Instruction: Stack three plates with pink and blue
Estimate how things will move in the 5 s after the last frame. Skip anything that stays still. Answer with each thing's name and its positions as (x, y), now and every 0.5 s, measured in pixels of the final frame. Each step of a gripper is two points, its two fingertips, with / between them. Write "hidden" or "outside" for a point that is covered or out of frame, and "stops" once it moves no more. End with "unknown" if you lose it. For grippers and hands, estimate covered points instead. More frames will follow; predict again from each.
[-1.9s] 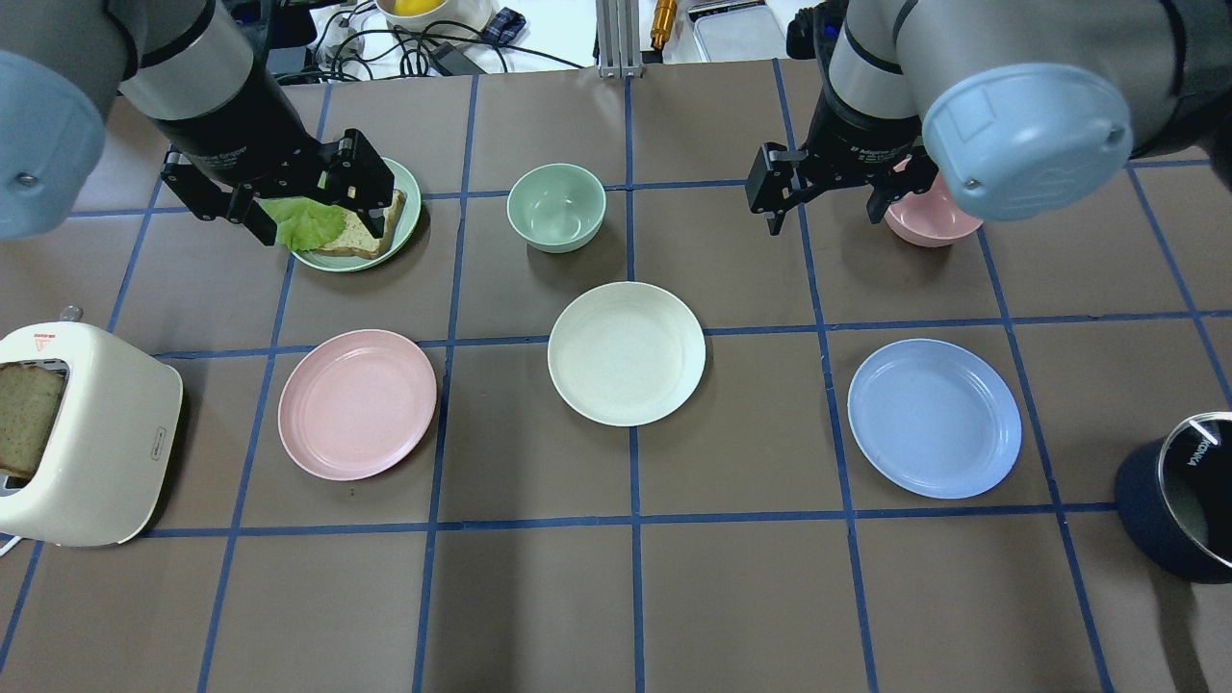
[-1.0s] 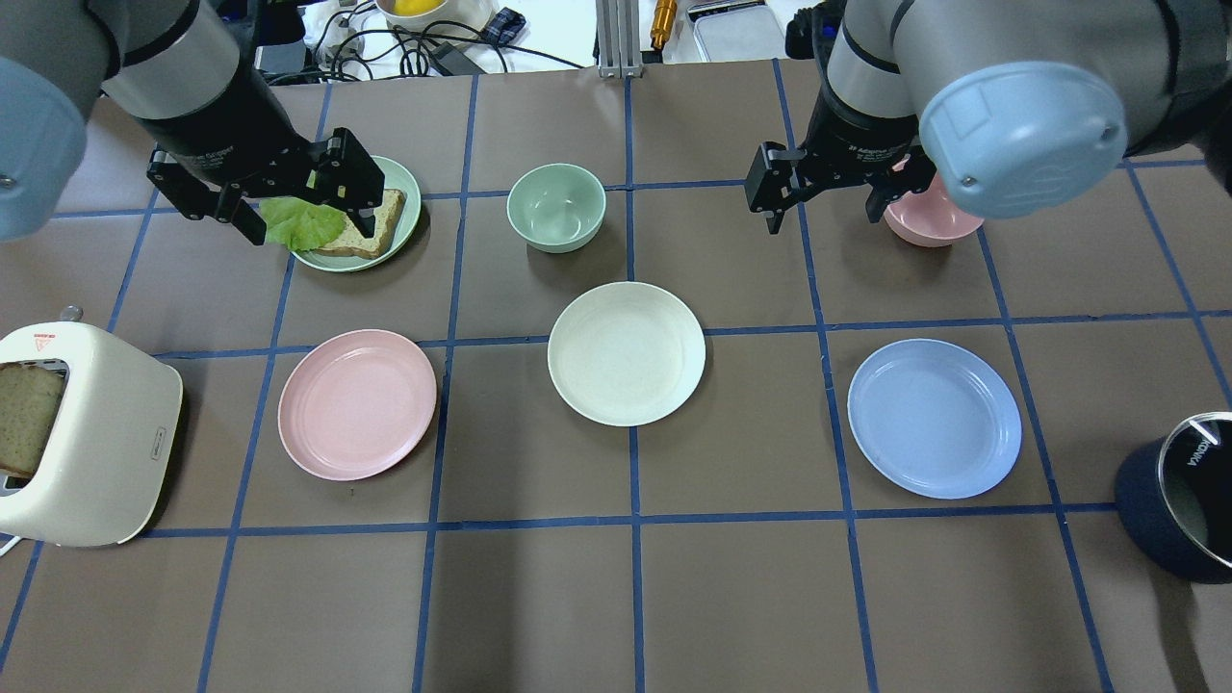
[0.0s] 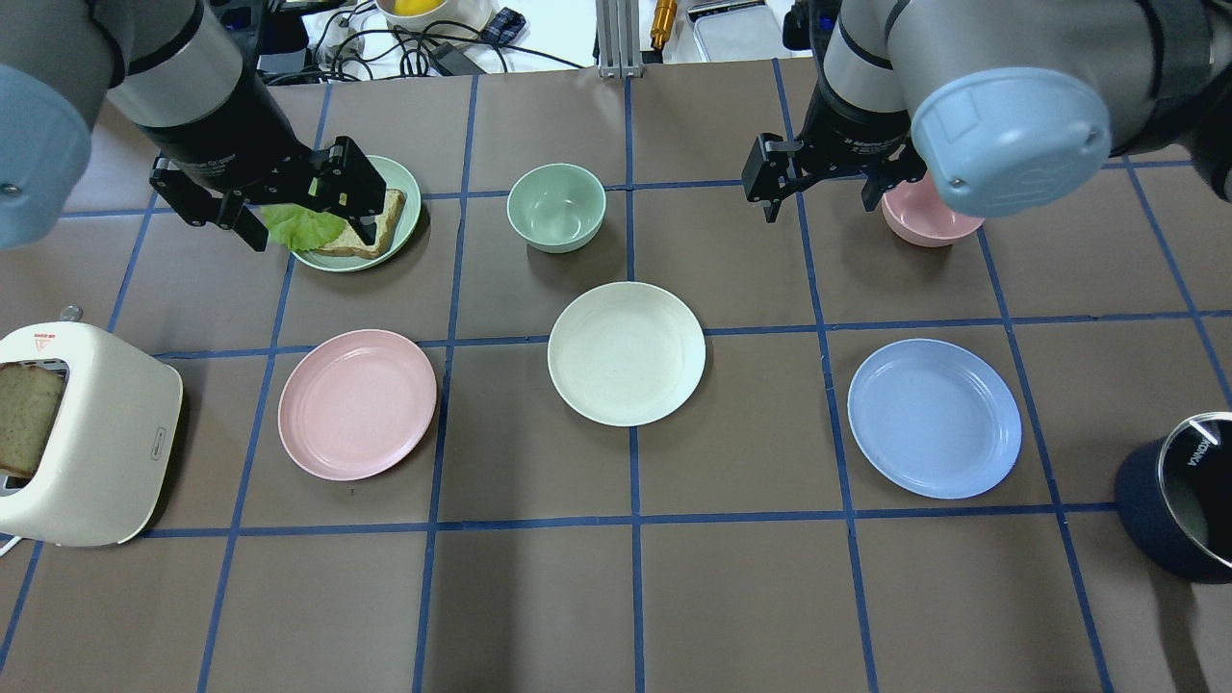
pink plate: (358, 404) (358, 404) (358, 404) (358, 404) (358, 404) (358, 404) (358, 404) (369, 397) (416, 366) (526, 357) (611, 356)
robot's left gripper: (267, 243)/(368, 238) (269, 246)/(369, 241) (270, 256)/(369, 250) (322, 334)/(407, 327) (368, 396)/(442, 391) (395, 416)/(454, 412) (425, 412)/(434, 411) (448, 392)/(453, 392) (491, 355)/(495, 355) (605, 325)/(608, 325) (680, 336)/(684, 336)
robot's right gripper: (772, 216)/(861, 207) (772, 214)/(861, 204) (777, 203)/(869, 194) (791, 204)/(886, 195) (814, 209)/(911, 195) (881, 208)/(975, 193) (966, 242)/(1053, 225) (1002, 298)/(1078, 279) (1029, 348)/(1096, 330) (1028, 383)/(1088, 368) (1009, 386)/(1059, 379)

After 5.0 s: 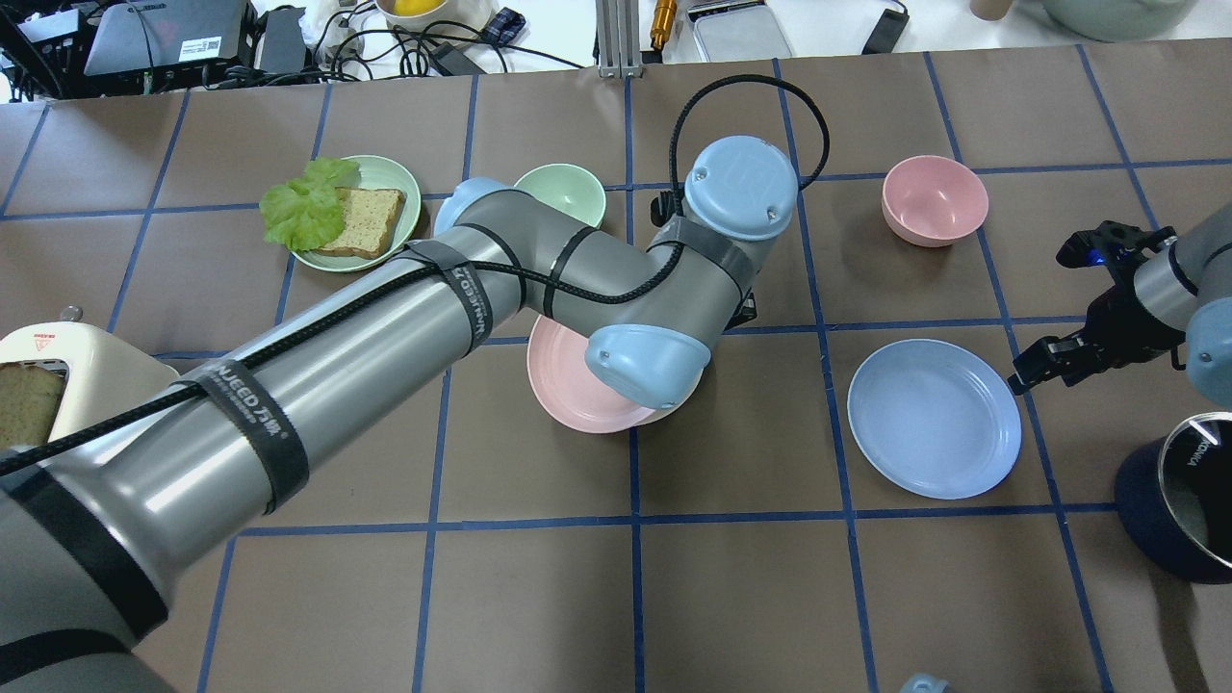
robot's left gripper: (678, 334)/(682, 334) (691, 341)/(694, 341) (688, 340)/(698, 339) (665, 307)/(721, 303) (565, 247)/(643, 239) (409, 192)/(497, 177) (341, 206)/(441, 187) (321, 242)/(423, 227) (310, 237)/(412, 224) stops
robot's right gripper: (1011, 387)/(1062, 379) (1000, 387)/(1039, 384) (996, 381)/(1034, 380) (997, 380)/(1030, 381) (989, 388)/(1024, 389) (988, 393)/(1021, 392) (991, 395)/(1017, 394) (987, 403)/(1011, 403) (994, 405)/(1006, 405) (1002, 403)/(1005, 403) (1009, 391)/(1011, 391)

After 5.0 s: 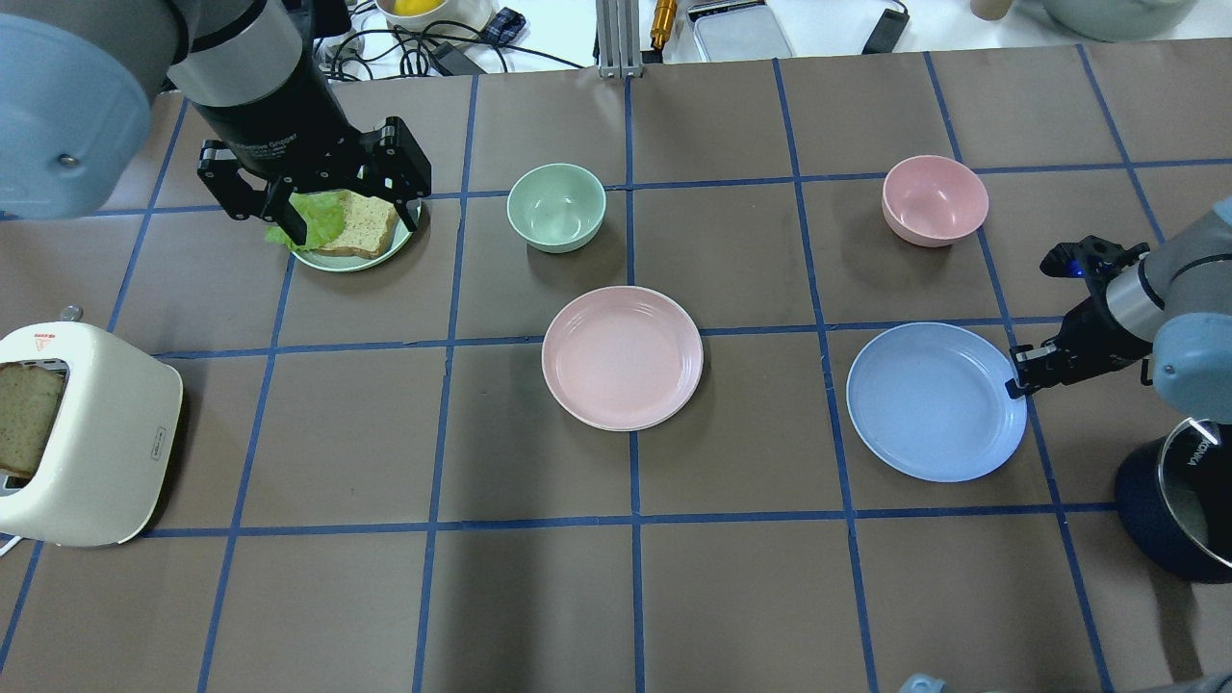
blue plate: (936, 400) (936, 395) (898, 374) (830, 347) (716, 330) (664, 338) (636, 345) (620, 348) stops
robot's right gripper: (1009, 392)/(1011, 392) (1006, 383)/(1009, 383) (954, 364)/(957, 365) (883, 344)/(886, 344) (796, 339)/(799, 340) (729, 358)/(732, 359) (701, 364)/(703, 366) (692, 365)/(695, 366) (681, 356)/(705, 364) (661, 297)/(729, 321) (696, 256)/(773, 264)

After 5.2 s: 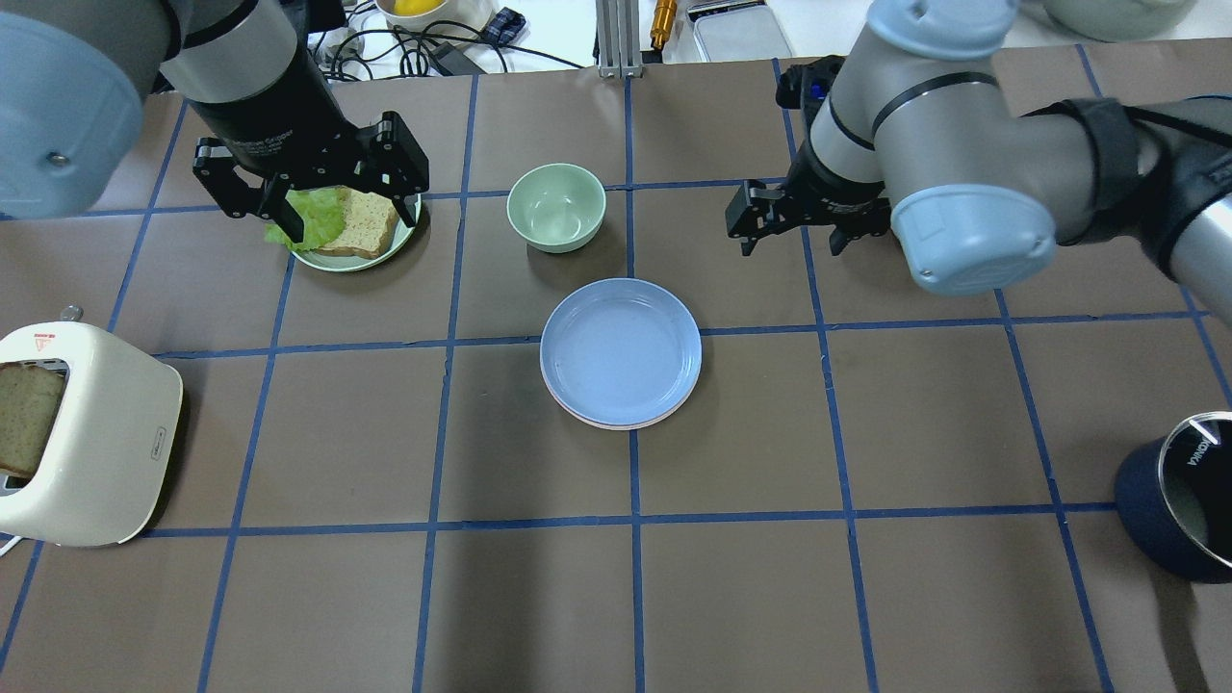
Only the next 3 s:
robot's right gripper: (745, 250)/(826, 251) (866, 256)/(957, 248) (909, 221)/(1013, 215) (883, 188)/(992, 187) (851, 200)/(959, 198) (848, 203)/(954, 201) (865, 198)/(974, 192)

